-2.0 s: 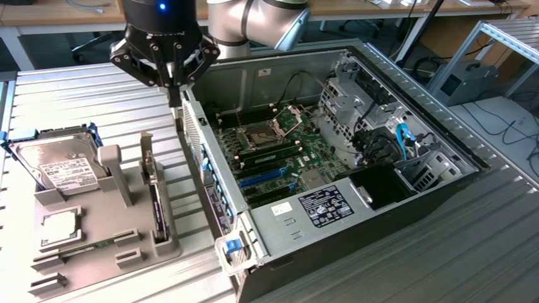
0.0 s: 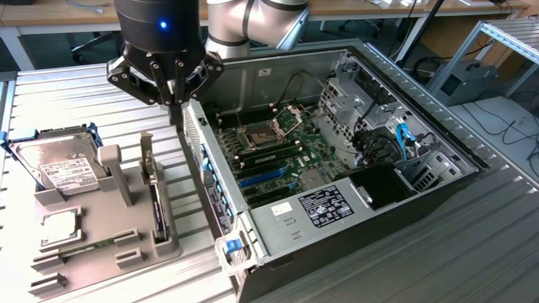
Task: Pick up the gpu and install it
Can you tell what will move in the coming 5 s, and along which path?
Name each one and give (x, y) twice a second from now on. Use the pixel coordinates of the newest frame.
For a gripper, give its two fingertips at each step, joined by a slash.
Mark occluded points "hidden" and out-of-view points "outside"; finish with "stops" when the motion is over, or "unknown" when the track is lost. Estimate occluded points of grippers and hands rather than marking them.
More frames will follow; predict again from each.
black two-finger robot gripper: (174, 125)/(179, 124) (172, 129)/(178, 129) (170, 134)/(176, 133) (167, 138)/(174, 137) (166, 142)/(173, 141) (166, 145)/(172, 144) (165, 148)/(172, 147) (164, 151)/(171, 151) (164, 153)/(171, 152) stops

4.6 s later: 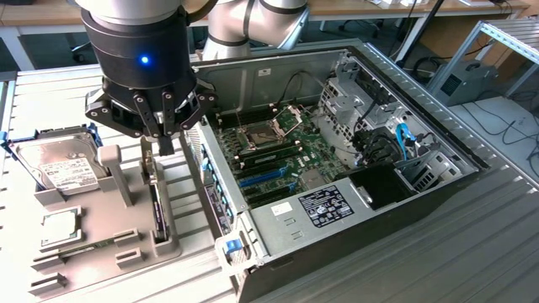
black two-finger robot gripper: (163, 155)/(170, 154) (160, 155)/(174, 153) (157, 156)/(177, 152) (153, 157)/(181, 151) (150, 158)/(183, 151) (148, 160)/(181, 153) (145, 163)/(177, 156) (141, 167)/(174, 161) (136, 176)/(168, 169) (134, 181)/(167, 174) (133, 185)/(166, 177)

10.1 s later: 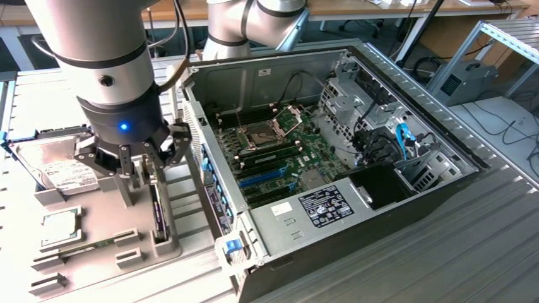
black two-finger robot gripper: (136, 187)/(163, 180) (136, 186)/(163, 180) (136, 187)/(164, 181) (137, 189)/(164, 183) (139, 192)/(165, 185) (140, 194)/(165, 188) (140, 196)/(166, 189) (141, 197)/(166, 191) stops

